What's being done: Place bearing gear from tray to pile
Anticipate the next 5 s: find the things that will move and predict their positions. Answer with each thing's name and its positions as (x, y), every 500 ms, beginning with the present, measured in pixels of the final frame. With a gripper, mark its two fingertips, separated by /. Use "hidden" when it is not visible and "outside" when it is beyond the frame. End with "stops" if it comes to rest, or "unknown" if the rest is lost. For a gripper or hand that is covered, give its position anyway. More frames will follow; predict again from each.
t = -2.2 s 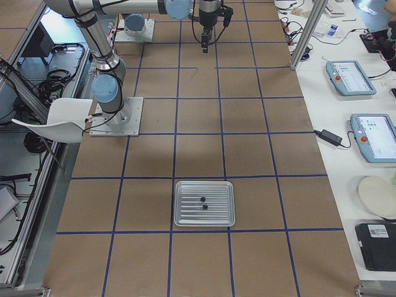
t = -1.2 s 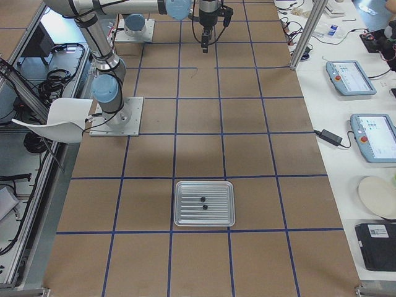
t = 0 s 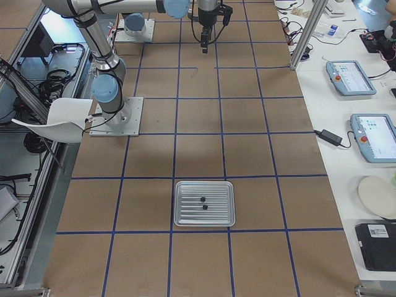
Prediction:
robot's left gripper: outside outside outside outside outside outside/(194, 3) outside outside stops
robot's right gripper: (209, 40)/(205, 52) (207, 46)/(209, 58) (204, 75)/(213, 89) (202, 138)/(217, 152) (197, 184)/(214, 193) (192, 200)/(209, 209) (196, 203)/(214, 208) (197, 205)/(213, 207) (201, 206)/(209, 207) (203, 207)/(208, 208) (205, 201)/(210, 202)

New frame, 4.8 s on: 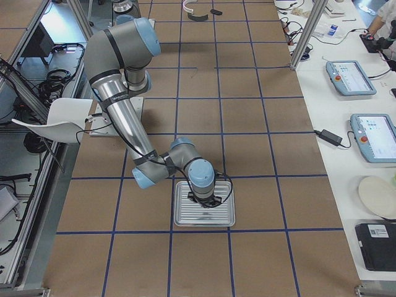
small black bearing gear: hidden hidden hidden (220, 105) (217, 80) (214, 67) hidden hidden hidden (213, 66) (213, 66)
robot's left gripper: outside outside outside outside outside outside outside outside outside/(201, 3) (208, 8)/(209, 17) (214, 33)/(214, 42)
robot's right gripper: (204, 205)/(209, 207) (210, 182)/(215, 185) (218, 134)/(222, 137) (219, 94)/(220, 98) (215, 69)/(215, 72) (213, 59)/(213, 62) (214, 58)/(214, 65) (224, 63)/(225, 75) (226, 92)/(230, 105) (215, 134)/(220, 150) (202, 173)/(209, 190)

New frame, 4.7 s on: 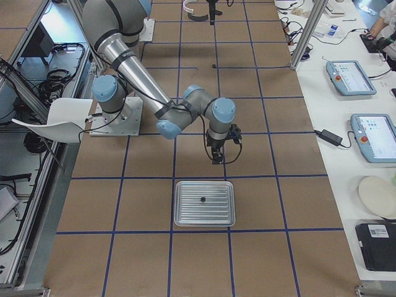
small black bearing gear: (213, 66) (213, 66) (213, 66) (213, 66) (213, 66) (215, 61) (220, 44) (226, 21) hidden hidden hidden
small black bearing gear: (203, 199) hidden hidden hidden hidden (212, 171) (214, 154) (218, 121) (216, 95) (215, 70) (214, 60)
robot's left gripper: (211, 16)/(212, 25) (214, 40)/(213, 49) (215, 53)/(214, 63) (215, 59)/(214, 69) (214, 64)/(214, 69) (214, 63)/(214, 65) (222, 43)/(221, 45) (226, 17)/(226, 19) (221, 3)/(221, 5) outside (207, 1)/(207, 2)
robot's right gripper: (209, 148)/(214, 164) (201, 181)/(209, 199) (202, 192)/(211, 208) (202, 195)/(208, 206) (202, 199)/(204, 203) (206, 187)/(209, 192) (215, 151)/(218, 155) (217, 117)/(218, 121) (213, 89)/(213, 93) (214, 64)/(214, 67) (214, 54)/(214, 57)

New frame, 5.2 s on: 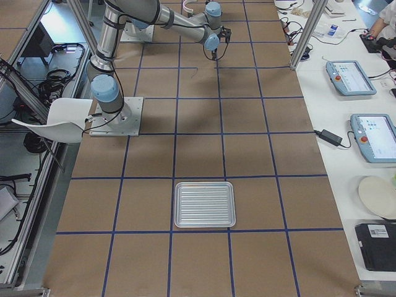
robot's left gripper: (206, 4)/(206, 6) (204, 8)/(204, 9) (206, 3)/(205, 7) outside (221, 5)/(221, 14) (218, 25)/(220, 33) (217, 41)/(218, 50) (215, 48)/(216, 57) (214, 52)/(215, 60) (215, 54)/(215, 61) (215, 56)/(215, 59)
robot's right gripper: (214, 53)/(214, 57) (219, 45)/(219, 56) (213, 38)/(213, 50) (204, 33)/(203, 45) (211, 33)/(210, 46) (213, 37)/(213, 49) (213, 37)/(213, 50) (213, 38)/(213, 50) (212, 39)/(211, 51) (212, 39)/(211, 51) (217, 35)/(216, 47)

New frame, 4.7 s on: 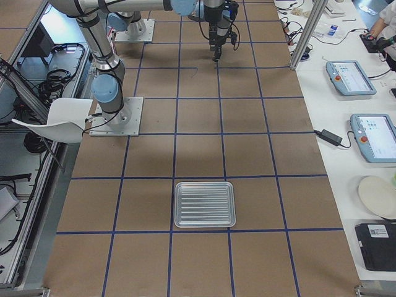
robot's left gripper: (215, 55)/(216, 61) (215, 56)/(215, 59) (214, 57)/(214, 60) (213, 57)/(213, 60) (211, 57)/(211, 60) (212, 54)/(212, 54) (217, 39)/(217, 39) (223, 45)/(223, 48) (221, 49)/(222, 56) (220, 51)/(221, 58) (219, 53)/(220, 60)

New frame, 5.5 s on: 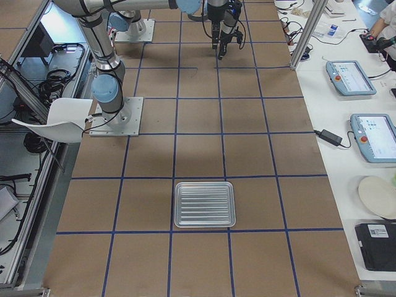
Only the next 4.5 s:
robot's left gripper: (219, 56)/(219, 58) (223, 45)/(223, 47) (227, 15)/(227, 17) outside outside outside/(201, 1) (199, 4)/(199, 5) outside/(205, 2) outside outside/(225, 5)

